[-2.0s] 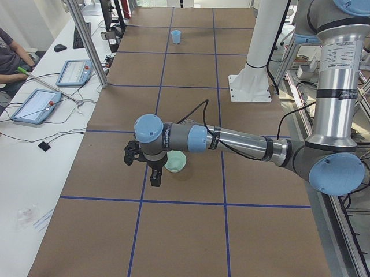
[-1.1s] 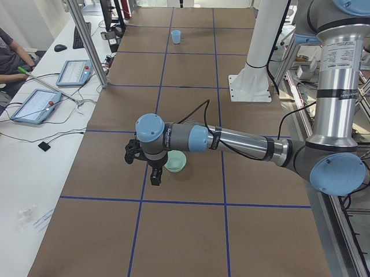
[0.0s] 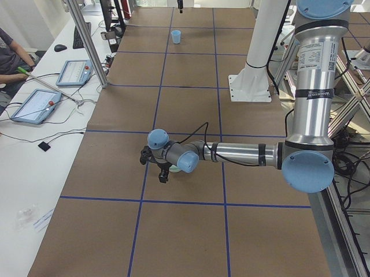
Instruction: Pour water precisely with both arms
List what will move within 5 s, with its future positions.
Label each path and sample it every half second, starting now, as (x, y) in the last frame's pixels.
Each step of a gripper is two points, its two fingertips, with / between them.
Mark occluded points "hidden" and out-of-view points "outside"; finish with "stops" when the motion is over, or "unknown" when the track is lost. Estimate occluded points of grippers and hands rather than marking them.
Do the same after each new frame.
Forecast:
pale green bowl: (175, 162) hidden hidden hidden hidden hidden (189, 83) stops
robot's left gripper: (166, 180)/(171, 164) (170, 179)/(174, 165) (173, 173)/(174, 169) (171, 156)/(171, 156) (171, 118)/(171, 118) (184, 90)/(184, 90) (190, 88)/(190, 88) (190, 88)/(190, 88) (190, 88)/(190, 88) (189, 89)/(189, 88) (188, 90)/(188, 84)

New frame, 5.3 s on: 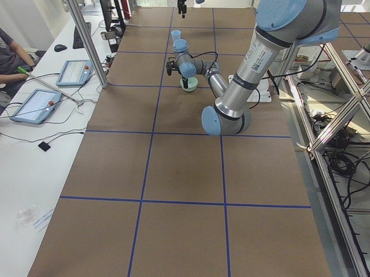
robot's right gripper: (183, 16)/(179, 13) (186, 20)/(182, 17) (189, 27)/(185, 24) (187, 32)/(183, 28) (185, 36)/(180, 31) (183, 38)/(178, 33) (181, 38)/(176, 33) (180, 38)/(175, 33) stops

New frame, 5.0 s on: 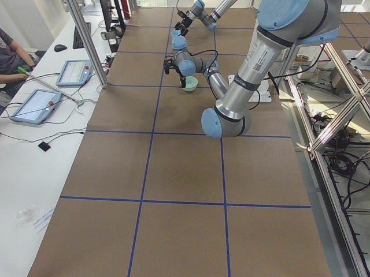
light blue cup: (176, 37) (176, 37) (175, 37) (175, 39) (178, 46) (181, 53) (185, 58) (191, 63) (196, 68) stops
robot's left gripper: (184, 88)/(182, 77) (184, 88)/(182, 78) (184, 88)/(182, 77) (181, 88)/(179, 77) (173, 98)/(173, 87) (165, 108)/(166, 95) (161, 115)/(162, 103) (160, 117)/(162, 105) (161, 119)/(162, 106) stops
robot's right gripper: (177, 37)/(173, 33) (177, 37)/(173, 33) (176, 37)/(173, 34) (174, 38)/(170, 35) (172, 38)/(168, 35) (181, 54)/(177, 49) (193, 67)/(187, 61) (200, 71)/(194, 65) stops

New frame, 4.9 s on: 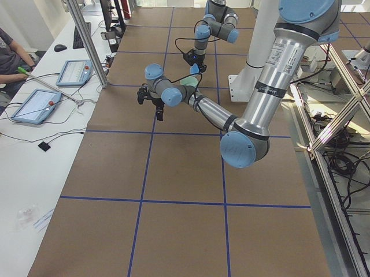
light blue cup: (195, 70) (193, 70) (192, 70) (192, 70) (192, 70) (192, 69) (191, 65) (191, 59) (189, 51) (185, 38) (183, 31)
robot's right gripper: (200, 73)/(194, 67) (198, 73)/(192, 67) (198, 72)/(191, 67) (197, 72)/(191, 66) (197, 71)/(190, 65) (197, 71)/(190, 65) (196, 72)/(190, 66) (195, 65)/(189, 60) (190, 51)/(185, 46) (187, 38)/(183, 33) (182, 34)/(179, 28)

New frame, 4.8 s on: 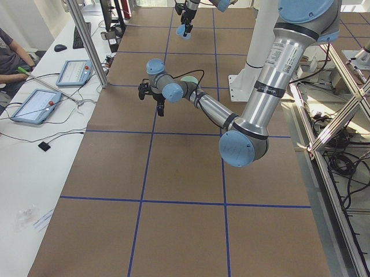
light blue cup: (183, 32) (182, 30) (181, 29) (178, 31) (176, 32) stops
robot's right gripper: (184, 35)/(181, 30) (181, 32)/(179, 27) (182, 30)/(179, 26) (181, 31)/(178, 28) (176, 33)/(173, 29) (174, 34)/(172, 30) (175, 35)/(172, 31) (175, 35)/(172, 31) (176, 35)/(173, 30) (178, 34)/(174, 29) (182, 31)/(178, 27)

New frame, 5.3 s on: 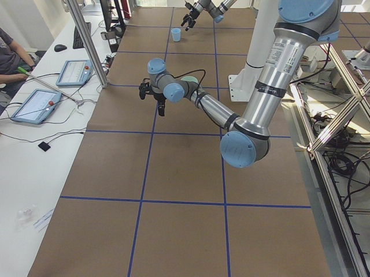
pale green bowl: (189, 84) (189, 84) (189, 84) (189, 84) (189, 84) (189, 84) (188, 83) (184, 81) (180, 79) (177, 100) (175, 120)
robot's left gripper: (163, 116)/(164, 103) (163, 115)/(164, 102) (171, 105)/(171, 93) (185, 96)/(185, 86) (189, 93)/(190, 83) (189, 92)/(190, 85) (189, 92)/(189, 88) (189, 89)/(189, 89) (182, 85)/(182, 85) (174, 100)/(174, 99) (173, 132)/(173, 132)
robot's right gripper: (185, 29)/(181, 25) (185, 23)/(181, 19) (178, 16)/(175, 12) (172, 12)/(169, 8) (166, 9)/(163, 4) (165, 8)/(162, 2) (166, 8)/(163, 2) (166, 7)/(163, 2) (165, 7)/(163, 2) stops

